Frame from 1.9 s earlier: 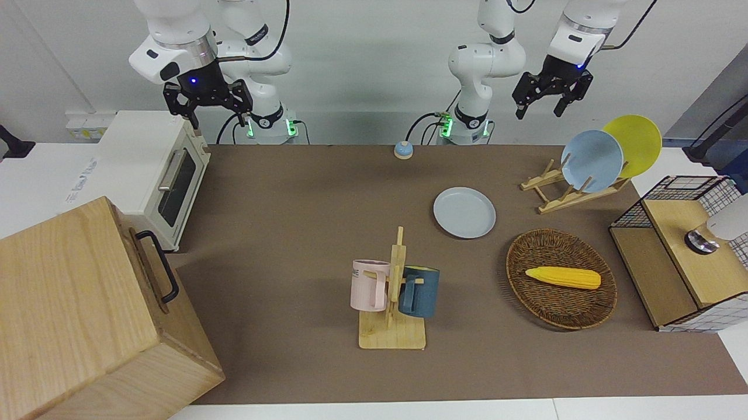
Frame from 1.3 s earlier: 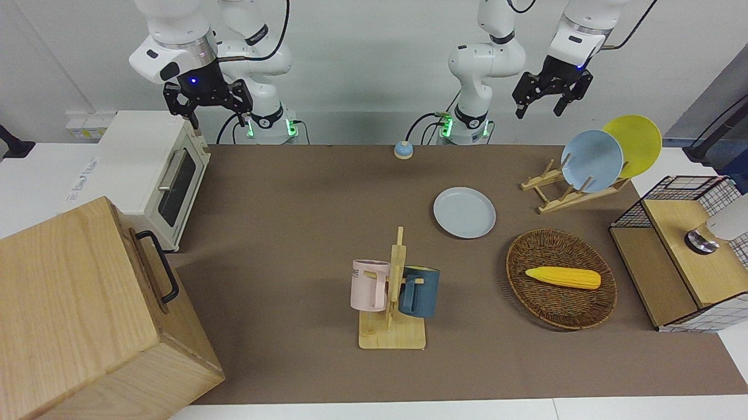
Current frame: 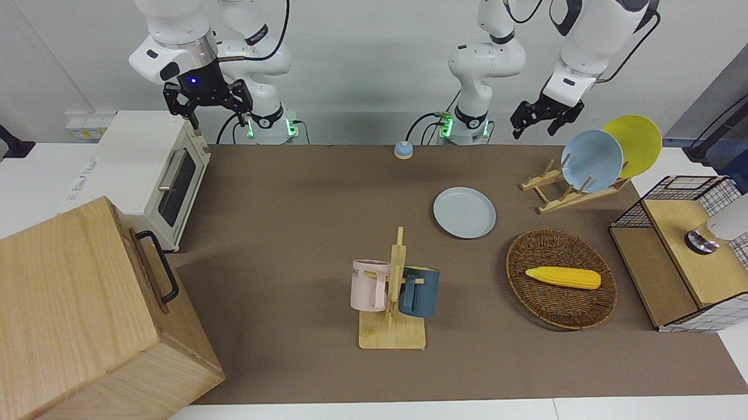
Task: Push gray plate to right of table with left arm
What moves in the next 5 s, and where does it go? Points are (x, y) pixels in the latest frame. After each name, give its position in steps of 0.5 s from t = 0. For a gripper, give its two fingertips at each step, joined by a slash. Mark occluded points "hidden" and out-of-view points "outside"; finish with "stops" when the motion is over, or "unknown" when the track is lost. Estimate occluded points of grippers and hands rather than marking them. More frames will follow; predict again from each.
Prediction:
gray plate: (464, 212) (464, 212) (464, 212) (464, 212) (464, 212) (464, 212) (463, 212) (454, 211) (438, 209) (413, 209) (388, 210)
robot's left gripper: (517, 136)/(549, 132) (503, 165)/(533, 162) (494, 186)/(521, 182) (484, 197)/(510, 194) (482, 198)/(505, 196) (480, 201)/(502, 199) (483, 203)/(494, 202) (480, 204)/(482, 204) (465, 203)/(466, 203) (440, 201)/(441, 201) (413, 201)/(413, 201)

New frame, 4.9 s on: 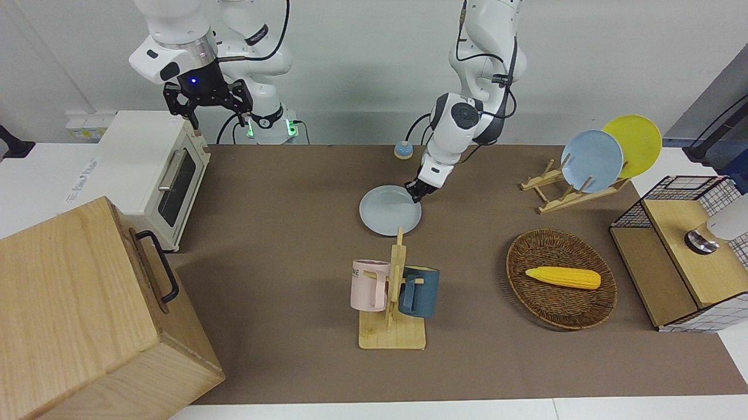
gray plate: (390, 210) (375, 209) (360, 208) (344, 206) (330, 203) stops
robot's left gripper: (416, 201)/(417, 201) (397, 197)/(398, 197) (383, 197)/(384, 197) (368, 195)/(369, 195) (355, 192)/(355, 191) (347, 192)/(351, 191) (345, 190)/(368, 184) (351, 185)/(376, 179) (379, 179)/(407, 176) (421, 183)/(450, 181) (459, 176)/(489, 175)

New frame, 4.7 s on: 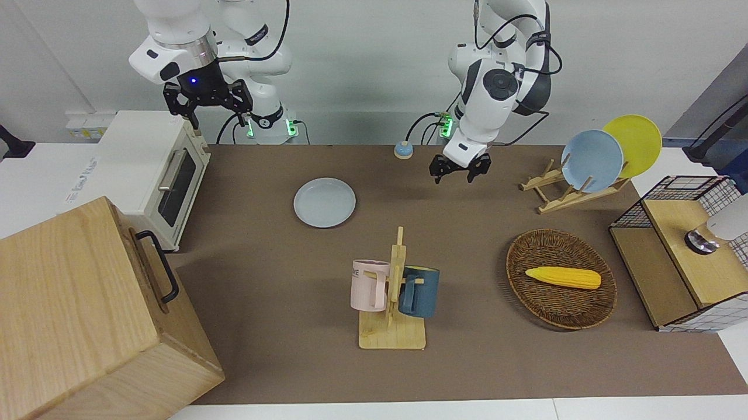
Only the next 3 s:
robot's left gripper: (439, 181)/(469, 180) (477, 167)/(508, 168) (513, 144)/(548, 145) (517, 127)/(552, 128) stops

